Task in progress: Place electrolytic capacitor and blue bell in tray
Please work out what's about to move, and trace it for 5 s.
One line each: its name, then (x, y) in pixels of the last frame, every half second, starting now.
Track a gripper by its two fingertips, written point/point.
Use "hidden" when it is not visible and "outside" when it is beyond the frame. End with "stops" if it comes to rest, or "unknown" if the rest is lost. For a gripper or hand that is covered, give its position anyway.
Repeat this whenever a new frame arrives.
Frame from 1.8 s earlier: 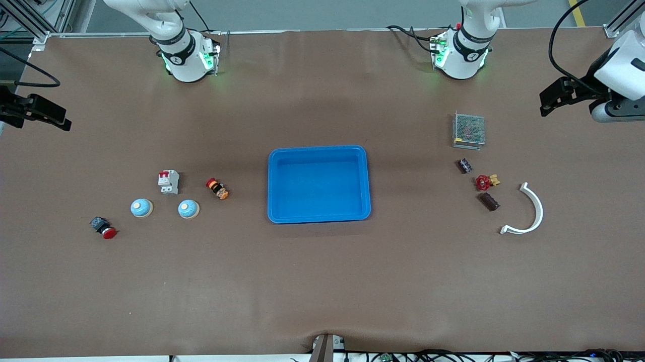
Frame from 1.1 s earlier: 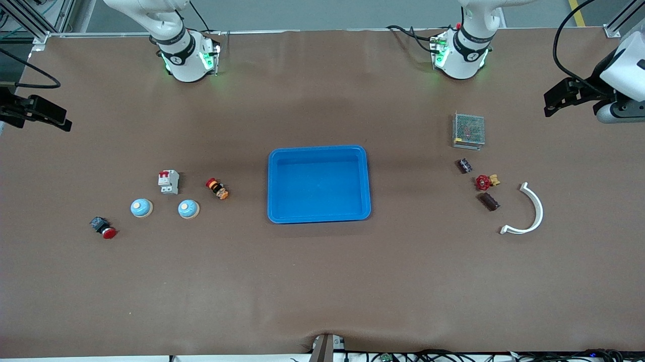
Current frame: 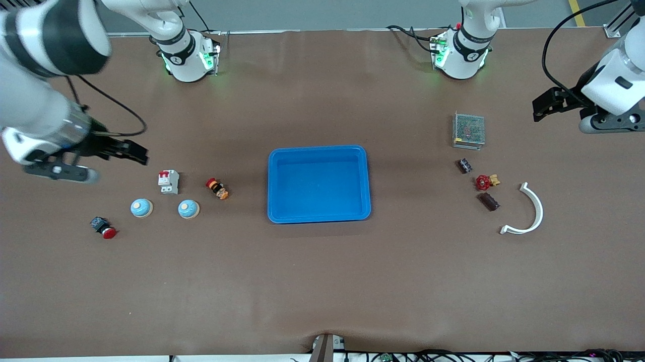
blue bell: (188, 209) (188, 209) (188, 209) (188, 209) (188, 209) (188, 209) (188, 209) (193, 207) (222, 201) (257, 198) (279, 199)
robot's left gripper: (536, 119)/(578, 117) (509, 127)/(546, 120) (485, 133)/(519, 123) (458, 137)/(489, 125) (430, 142)/(457, 127) (425, 145)/(446, 132) (444, 155)/(464, 142) (460, 168)/(476, 157) (463, 169)/(478, 160) (461, 170)/(475, 161) (461, 168)/(469, 163)
robot's right gripper: (111, 157)/(146, 162) (162, 185)/(190, 189) (176, 200)/(201, 203) (175, 207)/(200, 210) (171, 212)/(196, 214) (174, 212)/(198, 214) (176, 212)/(198, 214) (177, 208)/(196, 210) (213, 202)/(233, 204) (246, 198)/(265, 202) (271, 196)/(289, 200)

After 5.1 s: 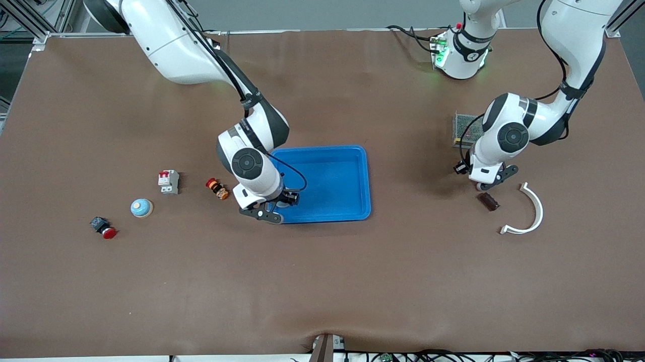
small black electrolytic capacitor: (463, 167) (460, 174) (440, 176) (406, 172) (369, 171) (352, 172) stops
robot's left gripper: (461, 168)/(469, 163) (460, 176)/(467, 171) (447, 183)/(455, 178) (407, 177)/(414, 170) (362, 175)/(368, 167) (347, 174)/(352, 166) (347, 172)/(351, 164) (348, 173)/(353, 162) (354, 185)/(364, 161) (392, 190)/(403, 164) (454, 194)/(472, 169)
robot's right gripper: (273, 198)/(291, 202) (280, 197)/(297, 201) (282, 196)/(299, 201) (276, 196)/(300, 203) (245, 206)/(272, 210) (180, 222)/(209, 223) (155, 220)/(182, 221) (136, 212)/(163, 212) (130, 209)/(157, 209) (118, 210)/(144, 208) (123, 209)/(150, 207)

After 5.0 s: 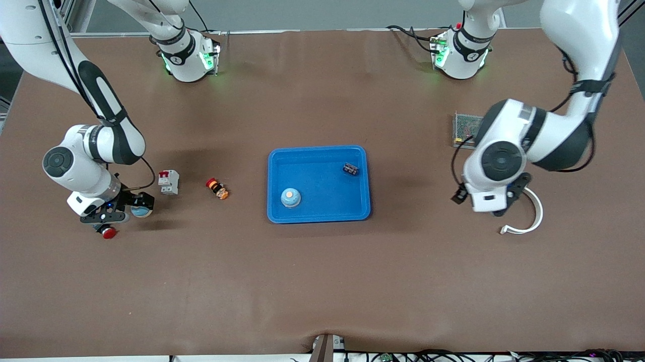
blue bell: (141, 208) (141, 208) (143, 207) (153, 203) (168, 195) (206, 181) (250, 168) (284, 162) (291, 165) (293, 169) (294, 171)
dark brown electrolytic capacitor: hidden (489, 201) (489, 201) (489, 201) (489, 201) (482, 202) (470, 203) (441, 200) (401, 197) (371, 198) (355, 194)
robot's left gripper: (458, 194)/(476, 169) (491, 197)/(511, 175) (493, 204)/(508, 186) (489, 209)/(503, 193) (490, 204)/(496, 198) (489, 206)/(495, 199) (472, 208)/(478, 201) (442, 203)/(446, 195) (401, 201)/(404, 193) (372, 204)/(375, 195) (354, 198)/(357, 190)
robot's right gripper: (124, 209)/(150, 208) (127, 209)/(153, 207) (134, 210)/(151, 208) (136, 209)/(154, 208) (152, 199)/(170, 198) (203, 175)/(222, 178) (242, 165)/(260, 170) (278, 158)/(293, 164) (284, 161)/(299, 167) (286, 165)/(301, 171) (286, 167)/(301, 174)

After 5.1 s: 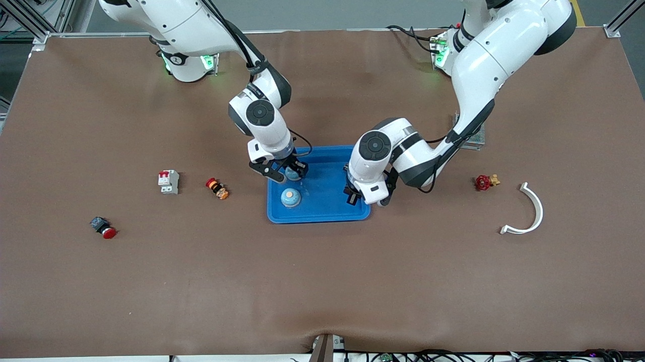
robot's left gripper: (353, 197)/(356, 189) (352, 195)/(355, 187) (346, 205)/(353, 186) (357, 223)/(366, 197) (394, 229)/(414, 207) (437, 226)/(465, 207) (471, 214)/(504, 198) (506, 187)/(545, 176) (543, 152)/(587, 145) (552, 131)/(597, 127) (559, 122)/(603, 118)
robot's right gripper: (287, 168)/(301, 174) (283, 167)/(304, 177) (269, 175)/(292, 185) (225, 188)/(252, 195) (149, 201)/(179, 199) (86, 188)/(119, 182) (30, 129)/(74, 125) (29, 133)/(74, 129) (26, 138)/(70, 135) (26, 145)/(70, 143) (24, 147)/(67, 146)

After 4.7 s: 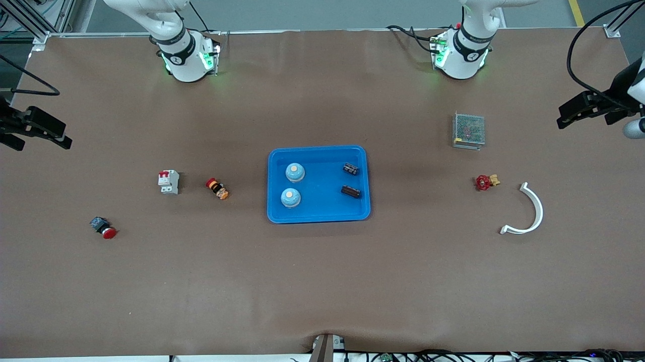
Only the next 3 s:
robot's left gripper: (560, 126)/(604, 121) (557, 122)/(600, 118) (555, 122)/(598, 118) (555, 122)/(598, 118) (554, 122)/(598, 118) (548, 122)/(591, 119) (546, 118)/(590, 115)

